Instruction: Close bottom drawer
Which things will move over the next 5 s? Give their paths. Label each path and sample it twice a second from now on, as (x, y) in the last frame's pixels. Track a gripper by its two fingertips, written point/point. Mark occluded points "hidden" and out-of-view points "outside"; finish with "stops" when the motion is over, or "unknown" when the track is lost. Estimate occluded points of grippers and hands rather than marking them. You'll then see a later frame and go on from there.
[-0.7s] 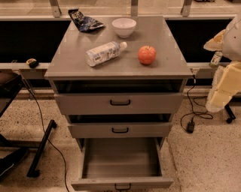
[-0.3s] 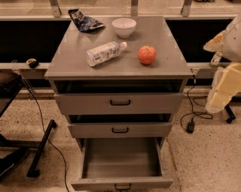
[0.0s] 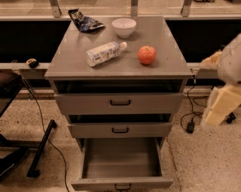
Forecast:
robot gripper: (200, 66)/(204, 127) (202, 72)/(206, 138) (201, 92)/(203, 152) (197, 112)/(200, 165) (194, 119)/(200, 171) (192, 125)/(195, 172) (189, 132)/(191, 177) (183, 140)/(186, 184) (172, 149)/(176, 190) (168, 155)/(172, 190) (161, 161)/(166, 190)

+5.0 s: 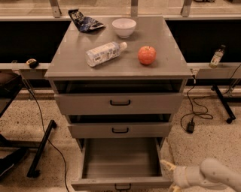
grey drawer with black handle: (122, 164) (122, 164) (122, 164) (122, 164) (122, 164) (122, 163) (122, 161) (122, 158) (122, 155) (121, 151) (121, 147)
robot gripper: (161, 161)/(166, 190) (156, 173)/(159, 190) (151, 184)/(153, 190) (147, 190)/(148, 190) (145, 188)/(145, 190) (144, 185)/(144, 187) (144, 180)/(143, 182) (141, 175)/(140, 177) (136, 168)/(135, 170) (132, 161)/(132, 162) (133, 154)/(132, 156)

